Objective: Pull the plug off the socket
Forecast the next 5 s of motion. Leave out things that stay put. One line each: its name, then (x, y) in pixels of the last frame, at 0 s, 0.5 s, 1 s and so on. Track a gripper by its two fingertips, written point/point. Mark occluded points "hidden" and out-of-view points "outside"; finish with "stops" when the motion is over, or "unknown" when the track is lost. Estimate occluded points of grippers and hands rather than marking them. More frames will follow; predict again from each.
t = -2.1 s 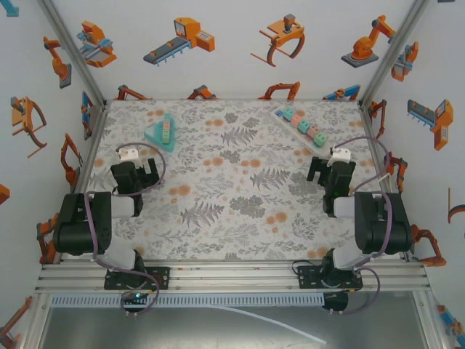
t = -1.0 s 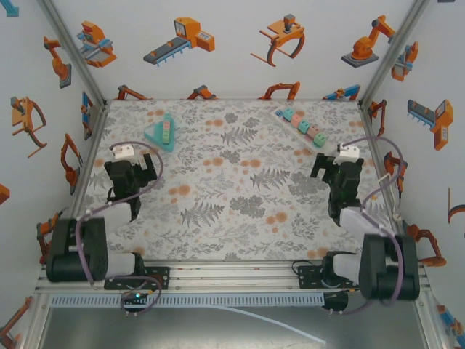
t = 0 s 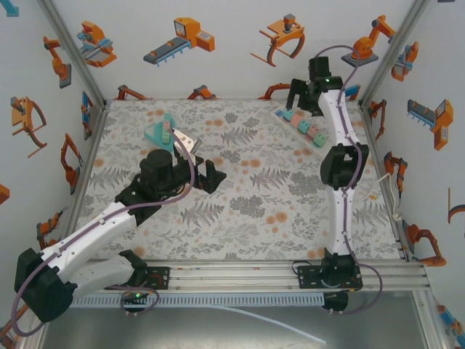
white power strip: (300, 132) (298, 134) (288, 142) (269, 167) (254, 183) (248, 188) stops
teal plug: (288, 114) (285, 117) (274, 127) (250, 157) (231, 178) (225, 184) stops
salmon pink plug: (296, 120) (293, 123) (282, 132) (260, 159) (242, 178) (237, 183) stops
teal plug: (304, 127) (302, 129) (291, 137) (270, 162) (254, 179) (249, 183) stops
brownish pink plug: (312, 132) (310, 135) (301, 142) (282, 164) (266, 178) (261, 182) stops
green plug: (320, 140) (318, 142) (310, 149) (292, 168) (278, 180) (272, 183) stops
robot's left gripper: (203, 151)/(224, 164) (197, 149)/(219, 162) (195, 148)/(218, 161) (192, 151)/(216, 161) (187, 160)/(212, 168) (185, 170)/(208, 173) (182, 169)/(204, 166) (192, 173)/(206, 168) (199, 178)/(209, 175) stops
robot's right gripper: (293, 98)/(314, 104) (288, 100)/(306, 108) (272, 117)/(290, 122) (243, 146)/(263, 147) (218, 169)/(236, 165) (220, 152)/(239, 142) (224, 177)/(230, 154) (214, 181)/(215, 164) (216, 184)/(216, 174) (216, 183)/(216, 176) (214, 181)/(214, 173)

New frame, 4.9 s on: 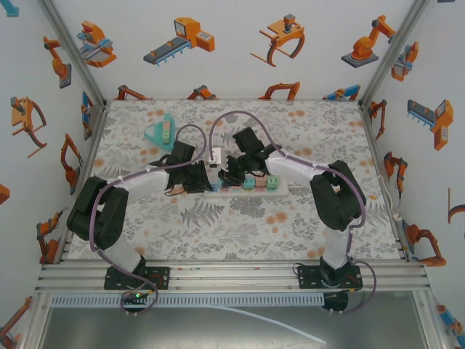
teal plug: (225, 182) (222, 178) (222, 167) (212, 190) (207, 202) (208, 204) stops
robot's left gripper: (202, 180)/(210, 178) (202, 180)/(209, 178) (200, 173)/(208, 171) (190, 168)/(200, 169) (166, 179)/(183, 197) (169, 193)/(183, 220) (173, 191)/(187, 217) (182, 176)/(200, 195) (183, 166)/(206, 170) (182, 171)/(205, 167) (187, 176)/(210, 172)
robot's right gripper: (214, 181)/(215, 174) (211, 177)/(211, 169) (215, 156)/(220, 151) (216, 178)/(222, 178) (210, 190)/(217, 192) (210, 190)/(217, 191) (216, 194)/(226, 197) (213, 189)/(226, 186) (217, 179)/(227, 160) (231, 193)/(232, 174) (229, 192)/(229, 177)

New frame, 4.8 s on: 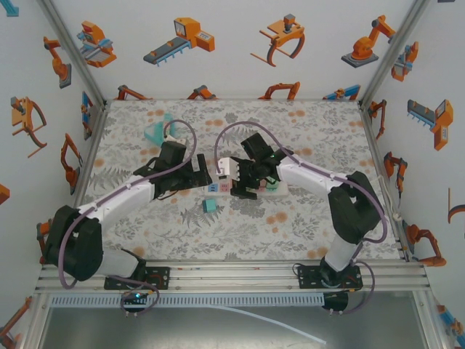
salmon pink plug: (236, 182) (236, 185) (236, 185) (236, 184) (236, 183) (237, 182) (236, 179) (232, 171) (231, 181) (225, 207) (224, 212)
robot's left gripper: (186, 173)/(208, 169) (195, 175)/(214, 172) (200, 181)/(214, 180) (201, 182)/(214, 181) (202, 179)/(215, 179) (202, 179)/(215, 178) (202, 179)/(215, 178) (202, 178)/(215, 178) (194, 154)/(210, 160) (184, 184)/(198, 209) (186, 194)/(196, 221)
robot's right gripper: (230, 194)/(231, 175) (228, 190)/(228, 180) (228, 189)/(228, 181) (227, 188)/(227, 180) (227, 187)/(227, 180) (227, 187)/(228, 179) (226, 182)/(226, 174) (222, 167)/(225, 159) (224, 172)/(231, 169) (225, 198)/(231, 199) (227, 201)/(233, 203)

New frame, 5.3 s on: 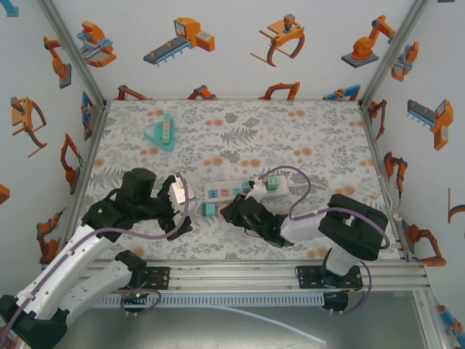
robot's left gripper: (188, 194)/(197, 221) (189, 195)/(198, 221) (185, 192)/(197, 216) (180, 173)/(202, 186) (180, 169)/(203, 167) (191, 175)/(213, 170) (201, 178)/(222, 175) (204, 182)/(225, 181) stops
robot's right gripper: (227, 200)/(234, 202) (227, 197)/(237, 201) (237, 191)/(250, 195) (242, 169)/(263, 156) (242, 179)/(247, 154) (236, 192)/(236, 170) (238, 190)/(237, 177) (238, 189)/(237, 179) (237, 188)/(237, 180) (237, 188)/(237, 180) (236, 183)/(236, 175)

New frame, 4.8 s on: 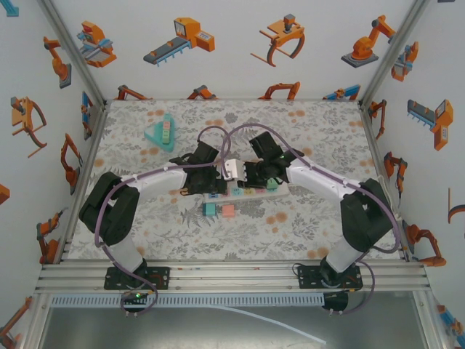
teal plug: (246, 180) (248, 179) (249, 183) (248, 194) (247, 205) (248, 212) stops
robot's left gripper: (205, 182)/(225, 182) (205, 180)/(225, 180) (211, 167)/(231, 172) (207, 180)/(221, 199) (209, 194)/(219, 218) (210, 196)/(221, 221) (212, 194)/(224, 218) (211, 186)/(225, 209) (212, 178)/(229, 198) (204, 173)/(225, 185) (202, 179)/(223, 186)
robot's right gripper: (236, 185)/(236, 177) (237, 176)/(238, 167) (253, 169)/(258, 164) (259, 182)/(264, 183) (251, 194)/(256, 196) (251, 197)/(257, 200) (254, 195)/(264, 201) (268, 179)/(282, 178) (253, 182)/(266, 167) (243, 179)/(250, 162) (248, 185)/(253, 173)

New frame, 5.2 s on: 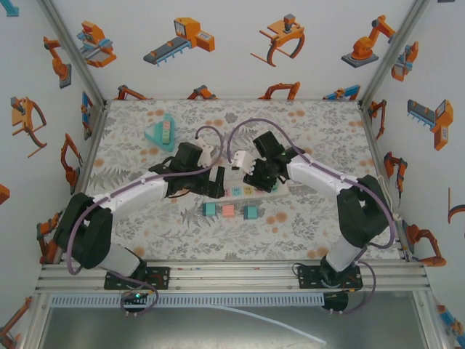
brownish pink plug: (260, 182) (259, 184) (258, 184) (259, 182) (257, 178) (256, 173) (263, 180) (271, 204) (272, 215) stops
robot's left gripper: (205, 176)/(226, 182) (207, 177)/(226, 181) (206, 178)/(224, 182) (207, 175)/(226, 179) (207, 174)/(226, 178) (207, 169)/(226, 174) (212, 163)/(229, 178) (222, 185)/(229, 213) (228, 193)/(233, 220) stops
robot's right gripper: (249, 184)/(252, 174) (247, 186)/(249, 178) (246, 187)/(248, 179) (247, 185)/(248, 177) (245, 177)/(247, 169) (246, 167)/(251, 159) (265, 160)/(272, 159) (279, 194)/(284, 198) (275, 197)/(280, 201) (274, 201)/(280, 207) (277, 202)/(285, 208)

